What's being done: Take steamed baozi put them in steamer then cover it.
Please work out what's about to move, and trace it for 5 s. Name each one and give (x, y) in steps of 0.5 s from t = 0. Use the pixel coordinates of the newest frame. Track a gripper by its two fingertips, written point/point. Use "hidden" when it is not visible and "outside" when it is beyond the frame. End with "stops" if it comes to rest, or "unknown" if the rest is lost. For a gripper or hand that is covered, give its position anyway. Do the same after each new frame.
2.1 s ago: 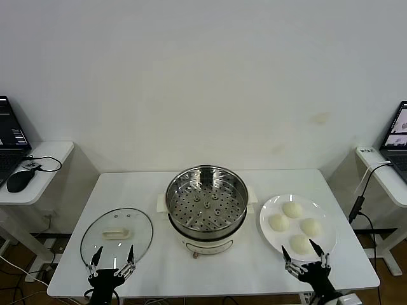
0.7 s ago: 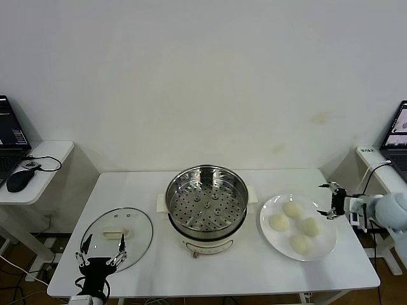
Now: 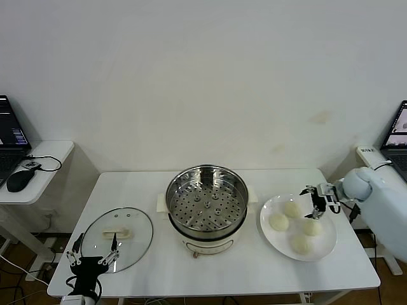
white baozi: (293, 210) (293, 210) (293, 210) (290, 189) (264, 165) (227, 166) (207, 177) (203, 182) stops
robot's left gripper: (81, 233)/(113, 233) (79, 233)/(111, 232) (78, 231)/(110, 231) (82, 230)/(113, 229) (80, 226)/(111, 225) (72, 227)/(104, 225) (69, 228)/(102, 225) (71, 227)/(103, 225) (71, 224)/(104, 222) (77, 221)/(109, 221) (78, 222)/(110, 222)
robot's right gripper: (298, 199)/(302, 219) (293, 203)/(297, 220) (294, 202)/(297, 216) (290, 176)/(294, 192) (253, 149)/(258, 166) (214, 164)/(225, 177) (198, 176)/(211, 185) (197, 179)/(214, 188) (205, 166)/(223, 182) (263, 170)/(273, 194) (298, 198)/(306, 223)

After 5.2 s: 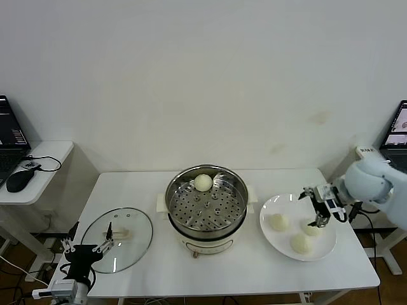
white baozi: (279, 222) (279, 222) (279, 222) (278, 220) (280, 214) (275, 191) (242, 173) (196, 184) (190, 192) (185, 199) (186, 199)
robot's left gripper: (77, 222)/(109, 222) (72, 224)/(104, 224) (71, 224)/(103, 224) (71, 224)/(103, 224) (71, 223)/(103, 223) (72, 222)/(104, 222) (69, 220)/(102, 220) (68, 220)/(100, 219) (69, 220)/(101, 220) (72, 218)/(104, 218) (73, 216)/(105, 216)
robot's right gripper: (301, 204)/(309, 228) (291, 208)/(297, 231) (278, 210)/(283, 231) (275, 215)/(278, 229) (279, 211)/(282, 224) (279, 178)/(282, 192) (229, 161)/(231, 176) (192, 180)/(195, 194) (185, 190)/(189, 204) (189, 181)/(195, 203) (236, 173)/(246, 195)

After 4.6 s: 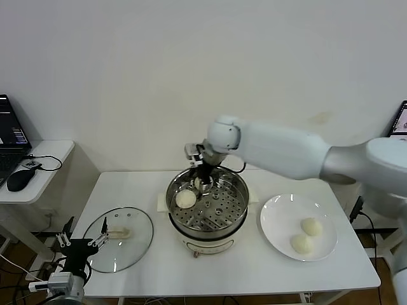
white baozi: (301, 244) (301, 244) (301, 244) (301, 244) (301, 244) (301, 244) (303, 239) (293, 199) (250, 172) (216, 184) (213, 195)
robot's left gripper: (72, 217)/(104, 217) (74, 216)/(106, 217) (78, 216)/(109, 218) (76, 221)/(108, 222) (74, 223)/(106, 224) (73, 224)/(105, 225) (74, 223)/(106, 223) (72, 221)/(104, 221) (67, 220)/(100, 220) (61, 220)/(95, 220) (63, 221)/(96, 220)
robot's right gripper: (196, 177)/(202, 198) (254, 176)/(265, 199) (297, 205)/(308, 230) (306, 225)/(316, 250) (304, 231)/(313, 255) (300, 235)/(306, 254) (301, 233)/(305, 248) (292, 191)/(296, 207) (245, 160)/(251, 176) (205, 184)/(217, 198) (199, 206)/(215, 216)

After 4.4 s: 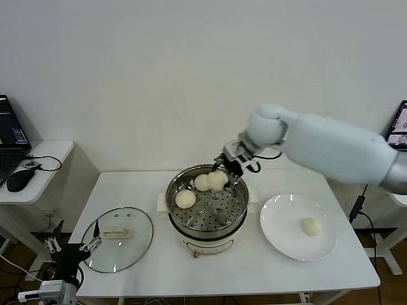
white baozi: (217, 181) (214, 192) (211, 204) (207, 215) stops
white baozi: (311, 227) (311, 227) (311, 227) (311, 227) (311, 227) (311, 227) (311, 227) (311, 227) (311, 225) (294, 216) (263, 202)
robot's left gripper: (62, 220)/(96, 220) (62, 221)/(96, 220) (63, 222)/(97, 221) (60, 219)/(95, 218) (68, 218)/(101, 218) (72, 219)/(105, 220) (69, 221)/(102, 222) (68, 221)/(101, 222) (68, 223)/(101, 223) (69, 221)/(102, 222) (72, 218)/(105, 220)
robot's right gripper: (212, 176)/(222, 191) (199, 203)/(214, 214) (199, 209)/(220, 220) (211, 185)/(230, 202) (269, 179)/(279, 203) (310, 202)/(317, 226) (319, 214)/(324, 236) (313, 216)/(317, 238) (310, 220)/(313, 237) (311, 206)/(314, 222) (276, 168)/(278, 186)

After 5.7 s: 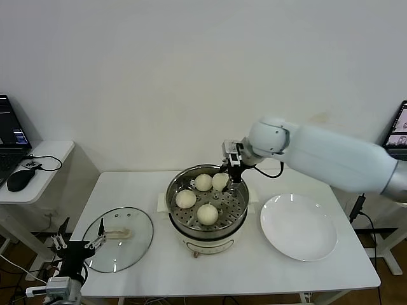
white baozi: (221, 182) (223, 190) (223, 194) stops
glass lid with cream handle: (117, 240) (117, 240) (117, 240) (117, 240) (117, 240) (117, 240) (117, 240) (117, 240) (117, 240) (116, 239) (110, 229)
robot's left gripper: (67, 218)/(101, 218) (67, 218)/(100, 218) (67, 217)/(100, 217) (68, 216)/(101, 216) (75, 217)/(107, 218) (73, 214)/(99, 224) (96, 225)/(107, 240) (107, 218)/(113, 234) (110, 208)/(115, 224) (113, 211)/(116, 221) (112, 214)/(112, 216)
robot's right gripper: (221, 176)/(223, 193) (223, 185)/(226, 202) (223, 177)/(227, 200) (228, 163)/(224, 187) (249, 140)/(229, 160) (314, 183)/(287, 191) (362, 210)/(331, 210) (382, 226)/(348, 223) (382, 234)/(349, 229) (378, 235)/(345, 231) (371, 233)/(339, 230)

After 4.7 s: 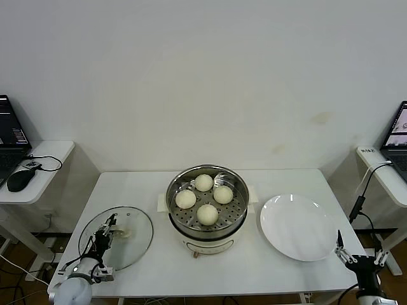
glass lid with cream handle: (116, 238) (106, 223) (96, 207) (130, 201) (163, 195) (196, 189) (205, 194) (207, 198) stops
robot's left gripper: (113, 213)/(115, 220) (109, 211)/(110, 212) (92, 184)/(93, 186) (114, 165)/(115, 167) (161, 162)/(161, 164) (192, 163)/(193, 165) (203, 167)/(203, 169) (207, 171)/(207, 173) (206, 169)/(206, 176) (192, 169)/(196, 188) (146, 188)/(168, 206)
robot's right gripper: (375, 234)/(342, 231) (366, 232)/(334, 230) (353, 231)/(321, 231) (341, 232)/(310, 232) (339, 231)/(309, 232) (333, 232)/(303, 234) (327, 234)/(298, 237) (324, 235)/(296, 238) (322, 235)/(293, 238) (319, 237)/(292, 240) (317, 240)/(289, 245)

